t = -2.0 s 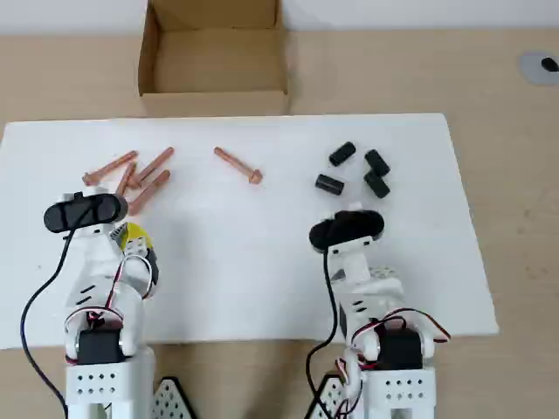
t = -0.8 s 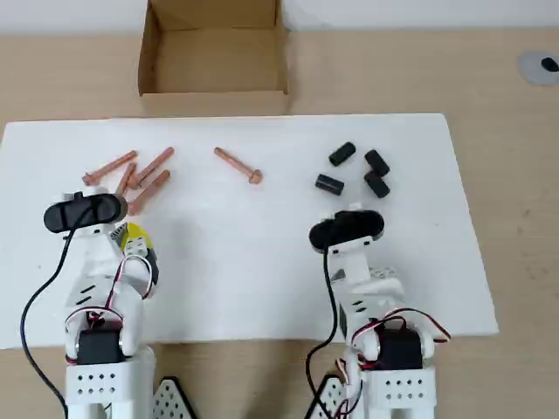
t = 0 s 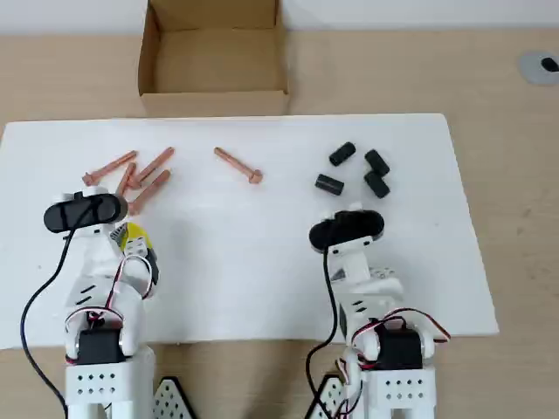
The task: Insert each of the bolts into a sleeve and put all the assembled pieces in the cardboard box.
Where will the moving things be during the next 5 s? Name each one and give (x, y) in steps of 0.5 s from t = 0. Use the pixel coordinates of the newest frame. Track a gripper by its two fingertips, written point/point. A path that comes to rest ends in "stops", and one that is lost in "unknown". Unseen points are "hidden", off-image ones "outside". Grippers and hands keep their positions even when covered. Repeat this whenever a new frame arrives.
left gripper: (119, 221)/(127, 222) (119, 221)/(127, 222) (119, 221)/(127, 222) (119, 221)/(127, 222) (119, 221)/(127, 222) (120, 221)/(127, 222) (123, 221)/(131, 222) (117, 208)/(125, 208) (110, 190)/(119, 187) stops
right gripper: (344, 232)/(354, 230) (344, 232)/(354, 230) (344, 232)/(354, 230) (344, 232)/(354, 230) (344, 232)/(354, 230) (344, 229)/(354, 228) (348, 221)/(357, 219) (364, 211)/(375, 208) (374, 188)/(391, 178) (355, 176)/(376, 154) (342, 184)/(361, 156)

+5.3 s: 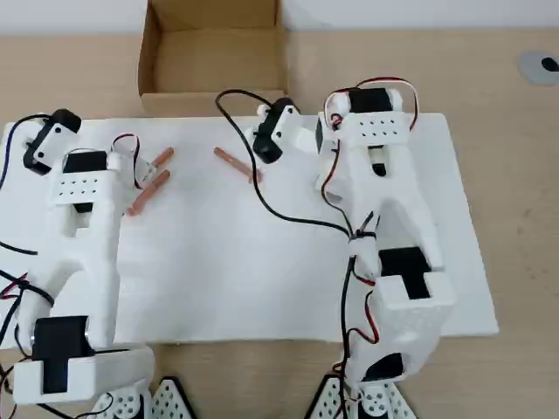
right gripper: (335, 189)/(352, 157) (331, 172)/(348, 143) (338, 168)/(355, 141) (348, 168)/(366, 143) (345, 165)/(363, 141) (339, 164)/(354, 140) (340, 163)/(352, 144) (342, 161)/(352, 147) (345, 156)/(355, 142) (355, 144)/(365, 130) (359, 149)/(370, 135)

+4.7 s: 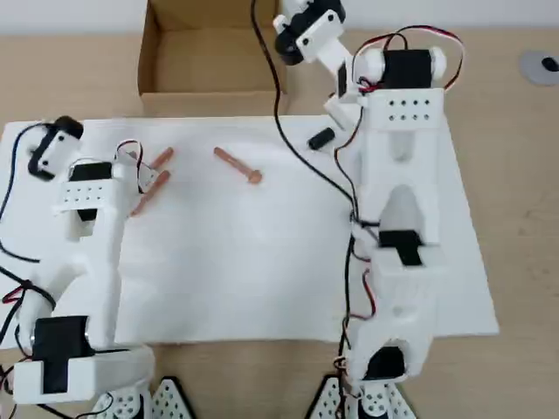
copper-colored bolt: (148, 193) (148, 193) (148, 193) (150, 194) (151, 195) (152, 210) (154, 250) (155, 265) stops
left gripper: (114, 196)/(123, 189) (115, 189)/(129, 187) (120, 187)/(141, 199) (126, 191)/(146, 209) (134, 196)/(148, 209) (137, 211)/(146, 221) (133, 246)/(136, 257) (132, 259)/(134, 271) (136, 250)/(142, 262) (128, 244)/(138, 249) (121, 244)/(132, 248)
right gripper: (360, 136)/(371, 122) (358, 157)/(369, 143) (358, 157)/(369, 143) (360, 159)/(372, 145) (366, 161)/(377, 147) (370, 163)/(381, 149) (371, 163)/(383, 149) (384, 168)/(396, 154) (389, 185)/(400, 171) (387, 196)/(399, 182) (381, 199)/(393, 185)

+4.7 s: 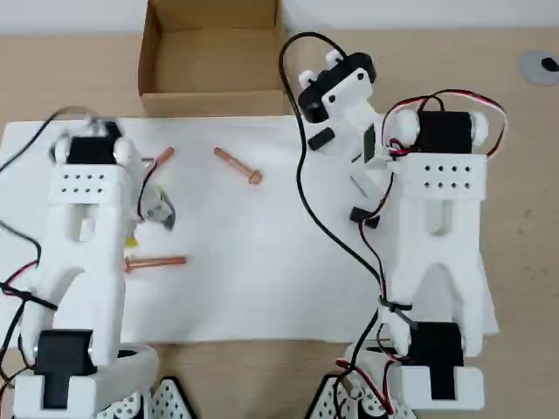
copper-colored bolt: (155, 263) (155, 261) (155, 260) (155, 258) (155, 253) (153, 245) (116, 176) (121, 151) (125, 125) (178, 145) (175, 155)
left gripper: (121, 242)/(133, 243) (121, 245)/(132, 252) (121, 249)/(130, 261) (121, 252)/(129, 270) (128, 240)/(127, 253) (134, 230)/(128, 243) (94, 164)/(104, 155) (105, 143)/(119, 137) (115, 122)/(134, 119) (167, 142)/(186, 140) (155, 142)/(177, 139)
right gripper: (385, 199)/(397, 185) (379, 199)/(390, 185) (372, 199)/(384, 185) (366, 199)/(377, 185) (366, 199)/(377, 185) (366, 199)/(377, 185) (364, 194)/(376, 180) (418, 182)/(435, 174) (472, 170)/(495, 168) (330, 167)/(348, 160) (273, 174)/(291, 160)

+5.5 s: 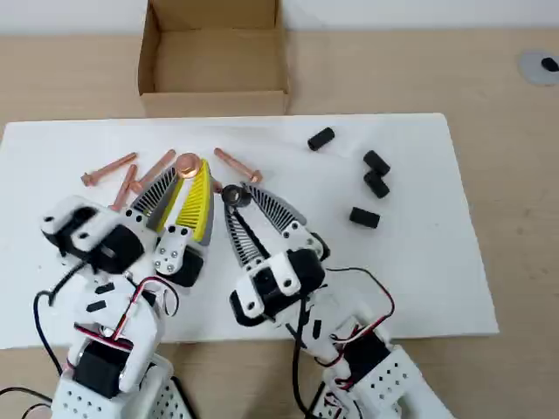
copper-colored bolt: (201, 175) (177, 168) (218, 168) (218, 175) (219, 182) (222, 185) (227, 197) (234, 208) (245, 209) (270, 196) (290, 164)
black sleeve: (236, 196) (235, 203) (237, 203) (237, 203) (237, 203) (236, 205) (236, 209) (237, 212) (246, 212) (259, 209) hidden
left gripper: (177, 166)/(202, 161) (146, 161)/(175, 153) (190, 155)/(217, 151) (192, 161)/(218, 159) (195, 167)/(220, 167) (199, 170)/(224, 170) (210, 187)/(233, 189) (223, 206)/(243, 211) (223, 211)/(246, 218) (183, 196)/(207, 197) (123, 178)/(132, 174)
right gripper: (226, 203)/(244, 185) (225, 209)/(244, 192) (227, 210)/(245, 193) (227, 210)/(245, 193) (228, 210)/(245, 193) (227, 212)/(245, 194) (227, 215)/(245, 198) (228, 217)/(245, 200) (237, 214)/(255, 197) (261, 202)/(279, 187) (281, 172)/(300, 161)

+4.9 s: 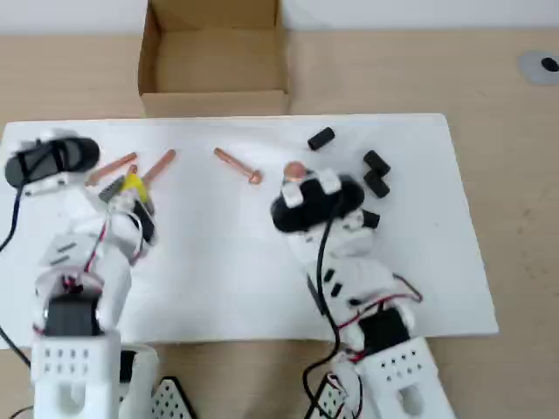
copper-colored bolt: (294, 179) (268, 112) (248, 71) (248, 63) (253, 71) (241, 83) hidden hidden hidden hidden hidden
left gripper: (123, 177)/(133, 173) (126, 184)/(134, 182) (133, 198)/(142, 196) (137, 207)/(147, 204) (138, 207)/(148, 204) (138, 207)/(148, 204) (138, 207)/(148, 204) (138, 207)/(148, 204) (136, 208)/(146, 205) (129, 212)/(138, 206) (128, 210)/(137, 203)
right gripper: (286, 187)/(304, 176) (260, 119)/(278, 110) (240, 78)/(257, 70) (242, 69)/(260, 62) (249, 75)/(271, 68) (252, 75)/(279, 67) (265, 76)/(294, 65) (291, 109)/(320, 95) (321, 161)/(349, 141) (352, 201)/(379, 174) (363, 193)/(387, 167)

